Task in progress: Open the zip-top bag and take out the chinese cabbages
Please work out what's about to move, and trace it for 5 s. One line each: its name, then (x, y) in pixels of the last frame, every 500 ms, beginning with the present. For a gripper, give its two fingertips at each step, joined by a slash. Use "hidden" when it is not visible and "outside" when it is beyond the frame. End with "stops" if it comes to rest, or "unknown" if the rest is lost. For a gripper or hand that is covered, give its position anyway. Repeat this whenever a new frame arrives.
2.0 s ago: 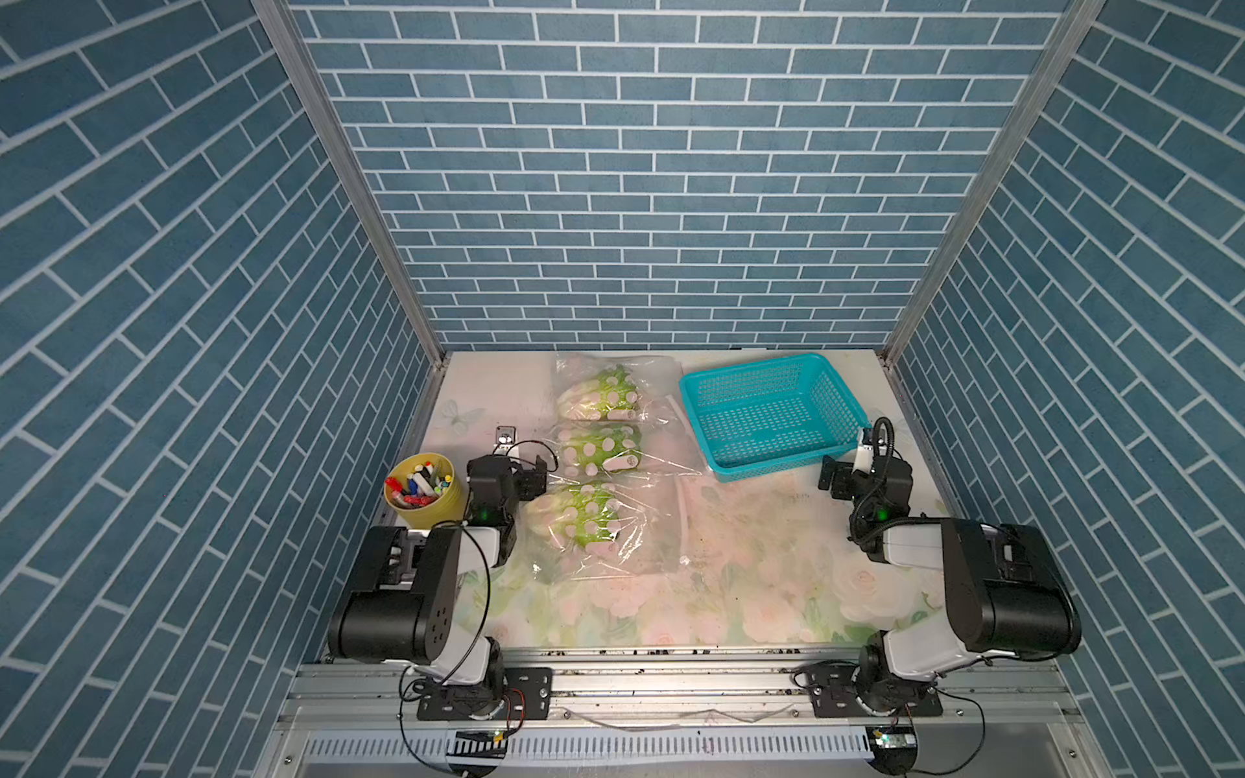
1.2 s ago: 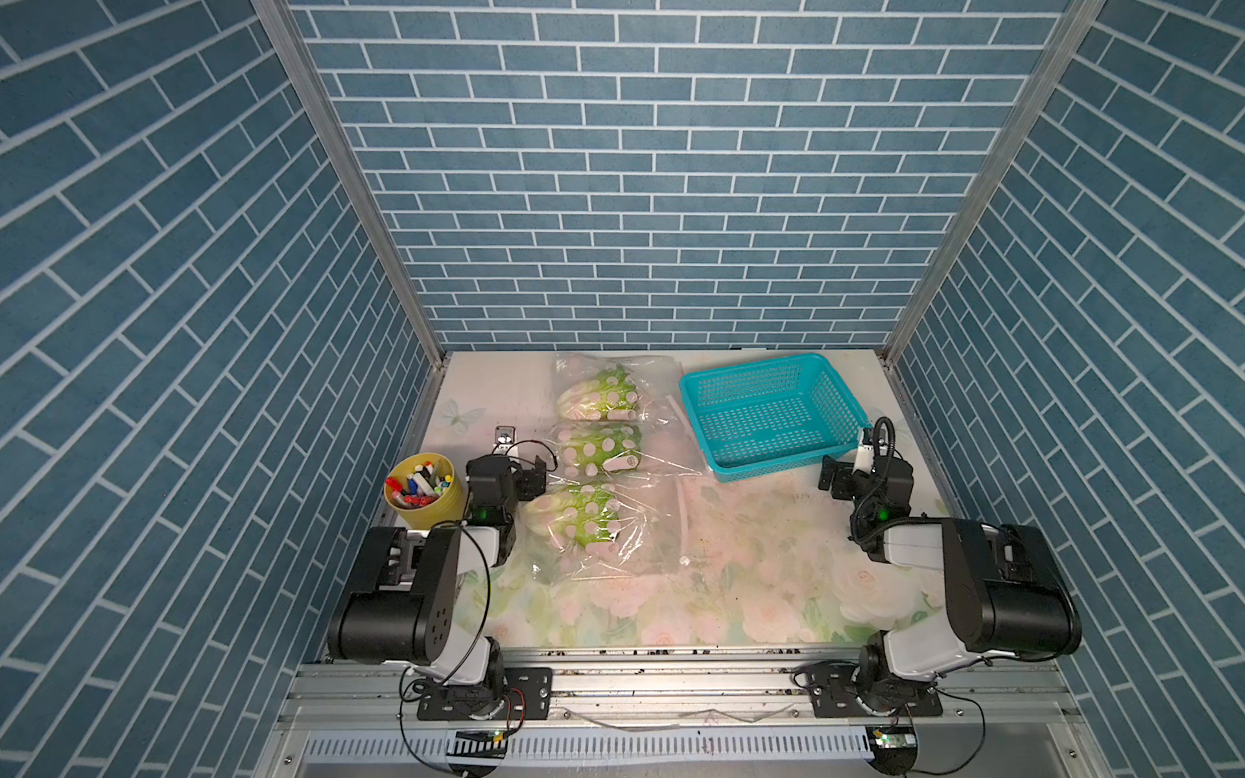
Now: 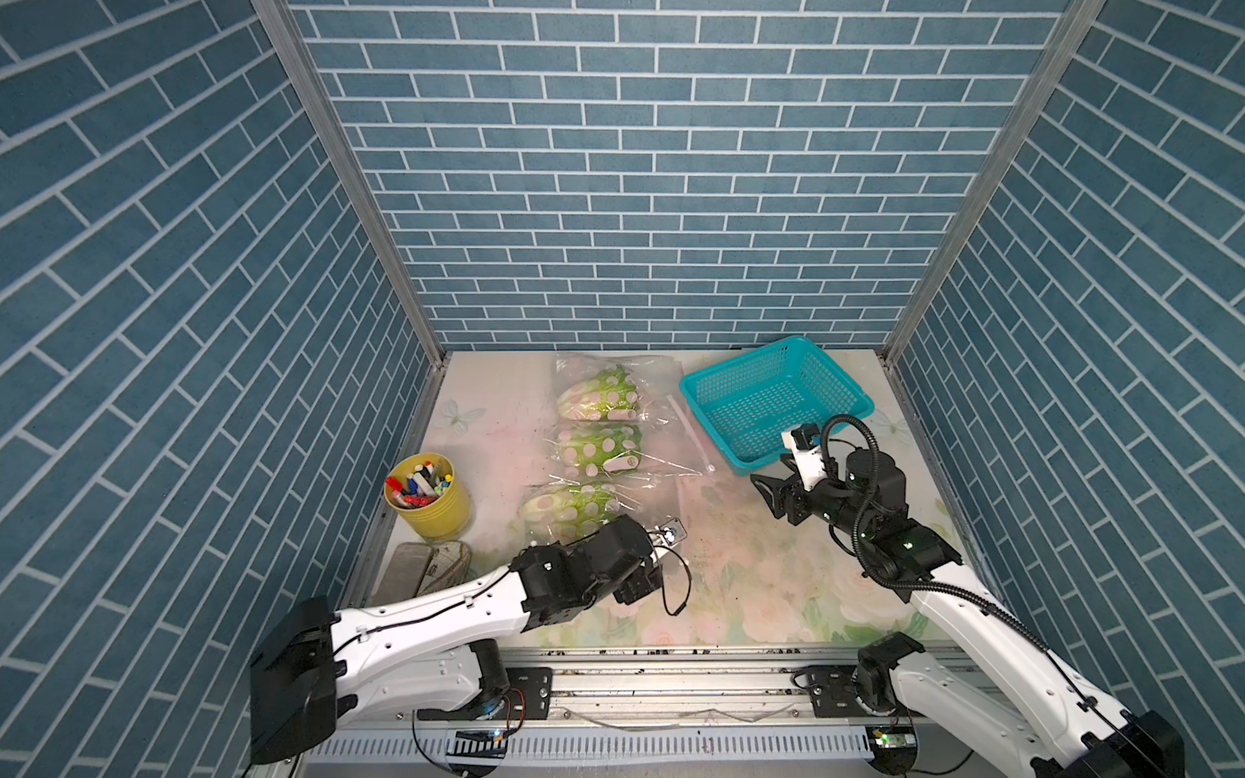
robot's left gripper: (638, 527)/(659, 566) (666, 541)/(685, 582) (662, 557)/(672, 581) (670, 560)/(671, 561) (625, 547)/(625, 548) (620, 549)/(621, 550) (618, 547)/(618, 547) (617, 545)/(617, 546) (616, 545)/(616, 546) (616, 546)/(617, 546) (591, 523)/(630, 561)
robot's right gripper: (752, 477)/(780, 459) (769, 461)/(802, 443) (772, 460)/(803, 443) (764, 466)/(793, 447) (687, 513)/(698, 483) (649, 557)/(651, 518) (635, 557)/(635, 531) (631, 551)/(632, 537) stops

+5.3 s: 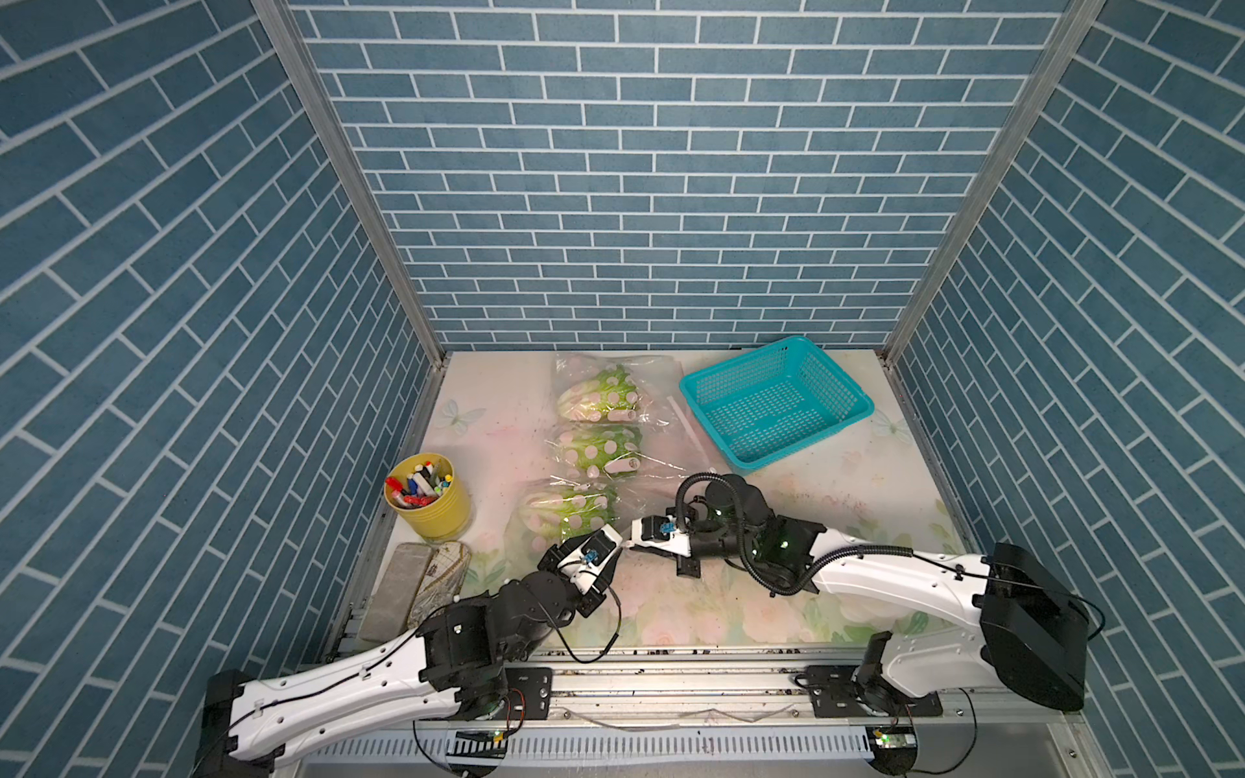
robot's left gripper: (603, 532)/(621, 551) (626, 544)/(628, 547) (629, 547)/(630, 548) (626, 539)/(627, 540) (603, 519)/(604, 520) (581, 506)/(581, 506) (572, 507)/(573, 508) (570, 509)/(571, 509) (585, 512)/(586, 513) (613, 536)/(644, 563) (604, 502)/(652, 539)
robot's right gripper: (632, 547)/(632, 542) (633, 546)/(633, 542) (636, 546)/(636, 542) (639, 539)/(639, 535) (643, 519)/(643, 515) (649, 510)/(649, 506) (661, 511)/(661, 507) (671, 515)/(671, 511) (681, 528)/(686, 499) (694, 513)/(705, 493) (691, 528)/(703, 515)

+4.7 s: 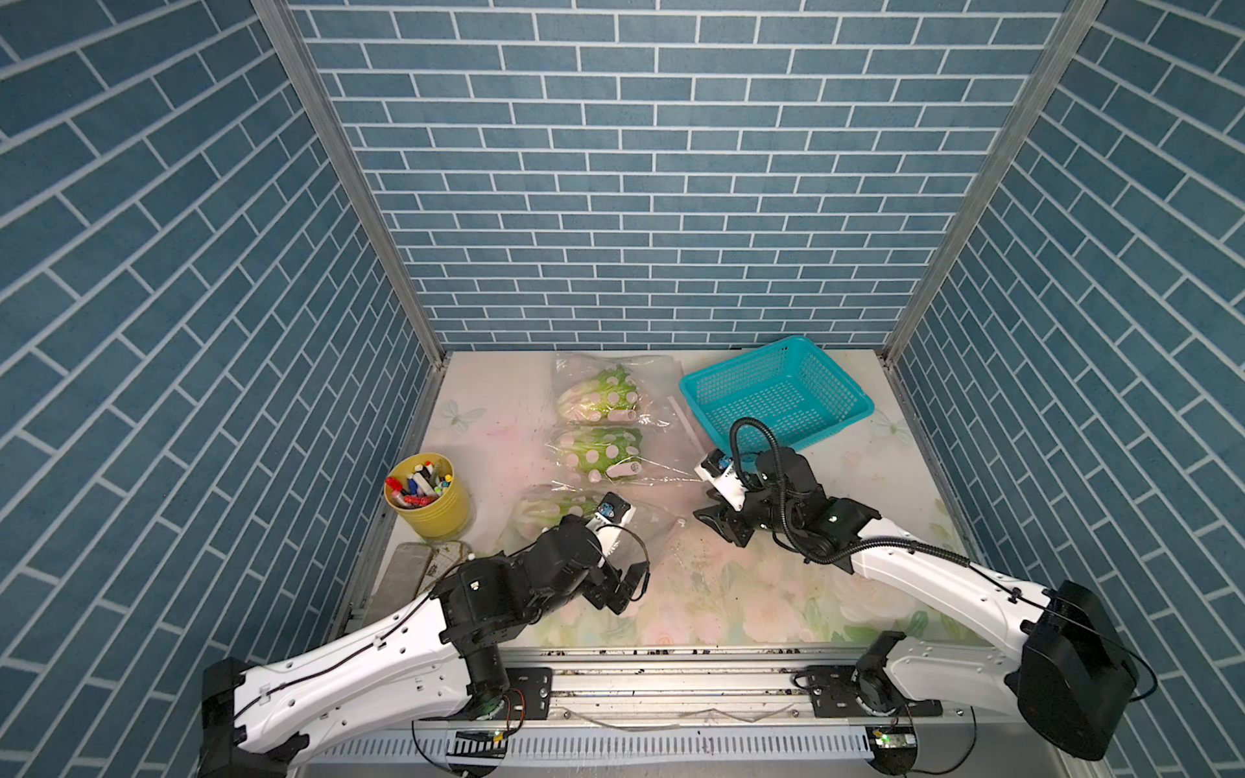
clear zip-top bag with green dots: (591, 529) (593, 537) (593, 539) (593, 539) (593, 539) (593, 539) (593, 539) (590, 537) (575, 535) (561, 533) (547, 530)
robot's left gripper: (602, 527)/(647, 565) (610, 507)/(656, 545) (581, 500)/(632, 527) (573, 506)/(624, 530) (573, 508)/(623, 531) (575, 509)/(625, 533) (574, 509)/(624, 532) (543, 520)/(594, 530) (512, 535)/(555, 529) (508, 500)/(545, 495) (525, 506)/(529, 505)
robot's right gripper: (696, 514)/(709, 496) (686, 544)/(694, 534) (675, 542)/(679, 538) (669, 544)/(672, 541) (673, 547)/(676, 544) (672, 553)/(675, 550) (667, 549)/(669, 547) (648, 544)/(658, 536) (618, 543)/(643, 523) (598, 525)/(616, 505) (588, 524)/(604, 503)

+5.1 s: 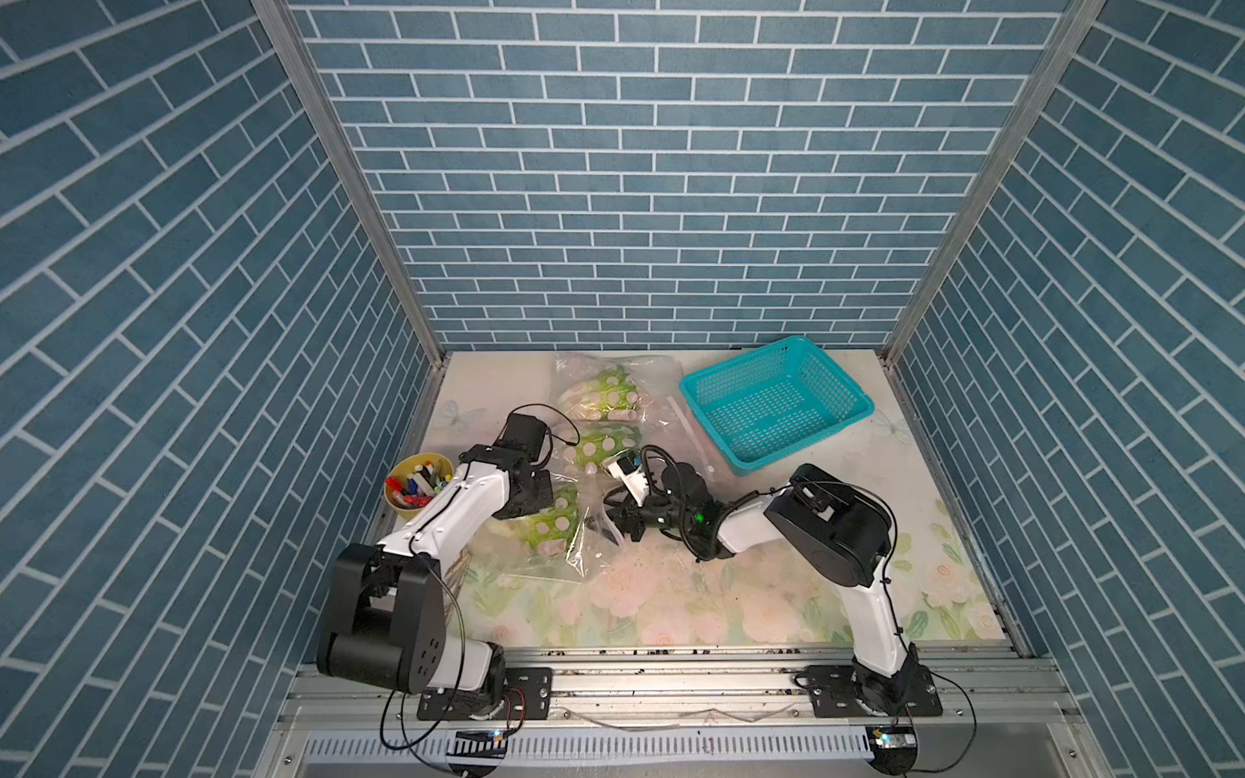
clear zip-top bag with green dots: (545, 529) (546, 530) (551, 533) (551, 533) (551, 533) (560, 533) (582, 517) stops
chinese cabbage: (539, 521) (542, 525) (545, 531) (545, 531) (545, 531) (559, 529) (586, 510) (594, 510) (596, 512) (607, 528) (633, 524)
robot's left gripper: (531, 505)/(532, 505) (543, 507)/(543, 507) (542, 514)/(542, 514) (543, 514)/(543, 514) (543, 513)/(544, 513) (502, 517)/(553, 500) (507, 539)/(557, 520) (527, 562)/(572, 538) (552, 536)/(553, 535) (516, 536)/(516, 535) (502, 539)/(503, 538)
robot's right gripper: (584, 522)/(600, 501) (572, 519)/(583, 504) (567, 516)/(574, 504) (562, 522)/(570, 510) (558, 523)/(560, 520) (574, 522)/(574, 521) (605, 506)/(606, 506) (617, 506)/(618, 505) (619, 509)/(620, 509) (639, 526)/(640, 525) (664, 523)/(665, 522)

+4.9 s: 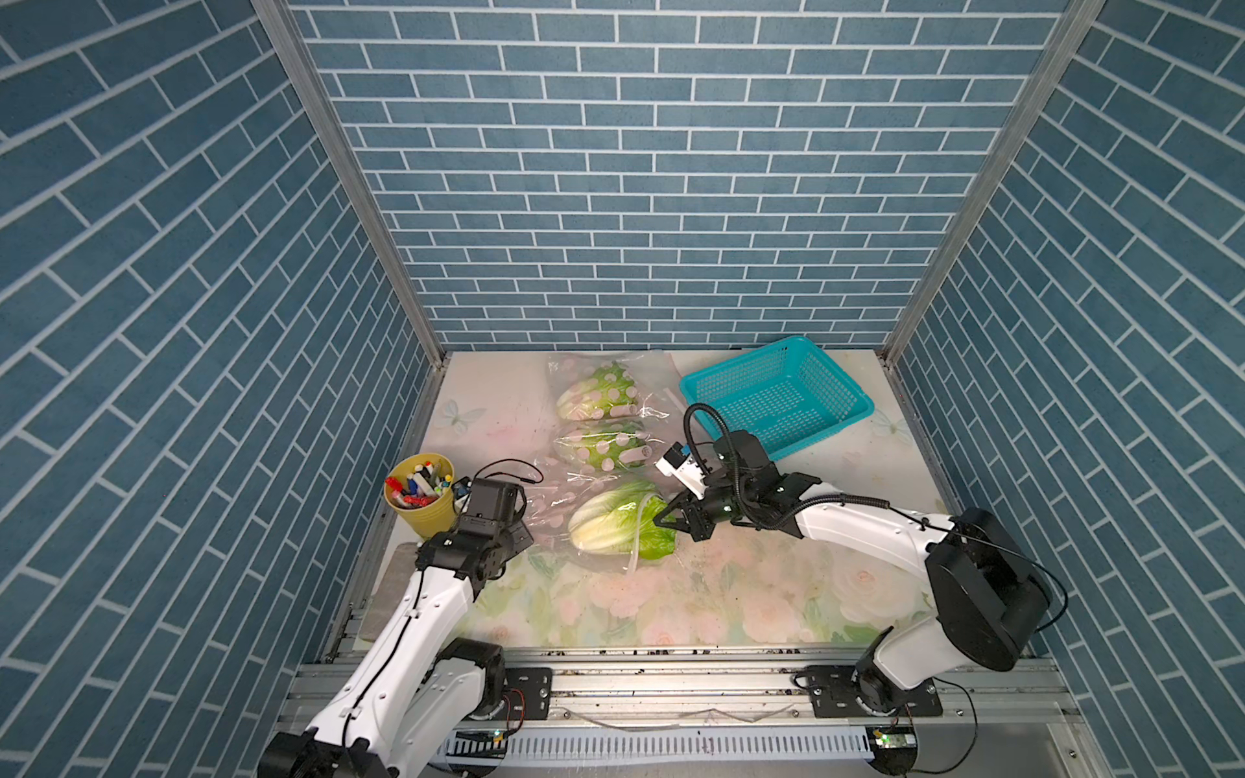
clear zip-top bag with green dots: (586, 519) (589, 517) (589, 543) stops
chinese cabbage: (622, 523) (673, 525) (708, 449) (753, 386) (757, 387) (748, 404) stops
robot's left gripper: (505, 537)/(506, 537) (499, 542)/(500, 541) (489, 550)/(489, 549) (471, 557)/(519, 526) (483, 518)/(533, 496) (503, 503)/(553, 490) (529, 495)/(578, 491) (586, 483)/(635, 487) (645, 478)/(689, 456) (668, 488)/(699, 457) (676, 461)/(678, 458)
robot's right gripper: (657, 520)/(658, 519) (702, 507)/(703, 506) (736, 462)/(737, 461) (774, 381)/(775, 381) (776, 387)/(777, 387) (762, 400)/(763, 400) (748, 398)/(761, 393) (745, 390)/(779, 372) (794, 365)/(834, 349) (799, 396)/(837, 381) (784, 412)/(826, 394)

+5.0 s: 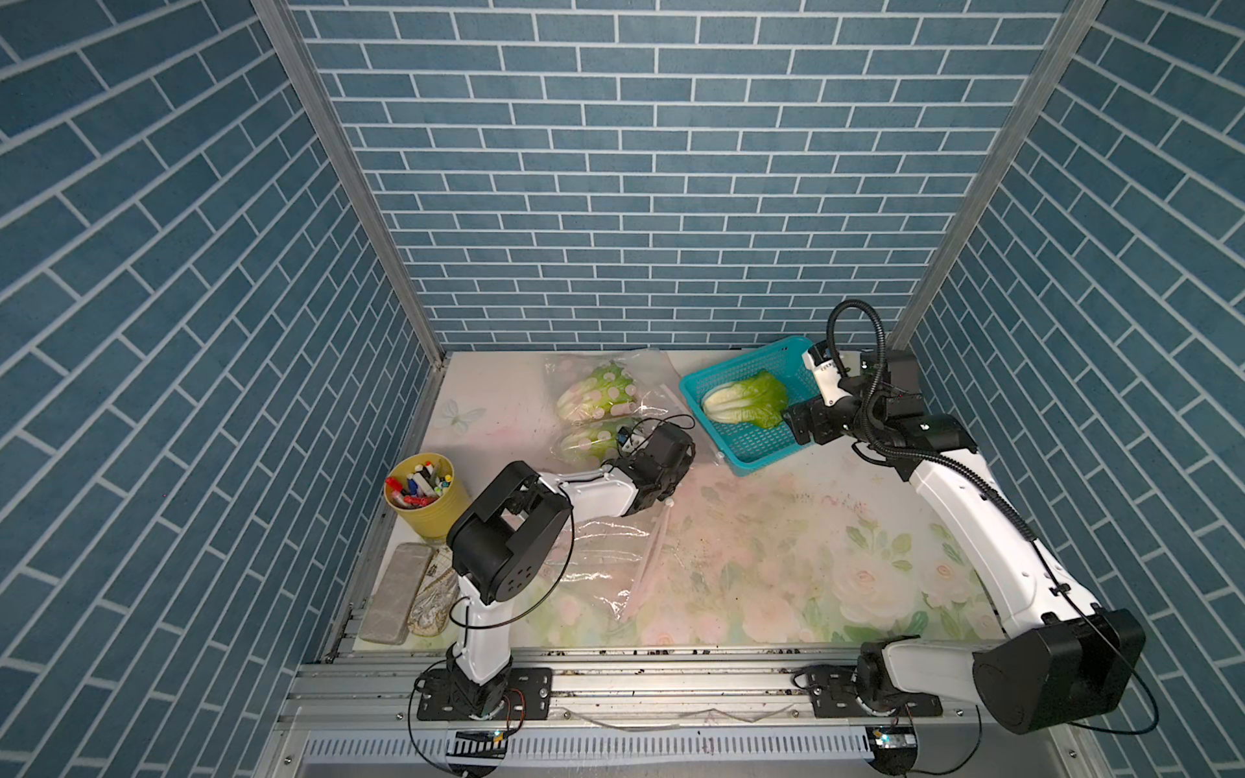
clear zip-top bag with green dots: (628, 442) (626, 443) (626, 443) (626, 443) (619, 444) (597, 445) (587, 462) stops
chinese cabbage: (601, 447) (599, 449) (597, 449) (595, 449) (592, 449) (582, 446) (575, 454) stops
robot's left gripper: (676, 461)/(678, 458) (599, 449)/(599, 449) (644, 493)/(679, 463) (677, 481)/(699, 450) (680, 461)/(680, 461) (635, 452)/(635, 451) (599, 488)/(600, 488) (597, 495)/(597, 494) (595, 493)/(595, 493) (566, 505)/(602, 482) (556, 470)/(589, 484)
robot's right gripper: (784, 412)/(826, 394) (746, 406)/(781, 385) (728, 412)/(764, 387) (773, 384)/(801, 373) (777, 409)/(802, 397) (729, 468)/(746, 443) (648, 490)/(654, 455) (624, 493)/(626, 465) (610, 510)/(609, 494) (611, 491)/(611, 490) (631, 473)/(631, 472)

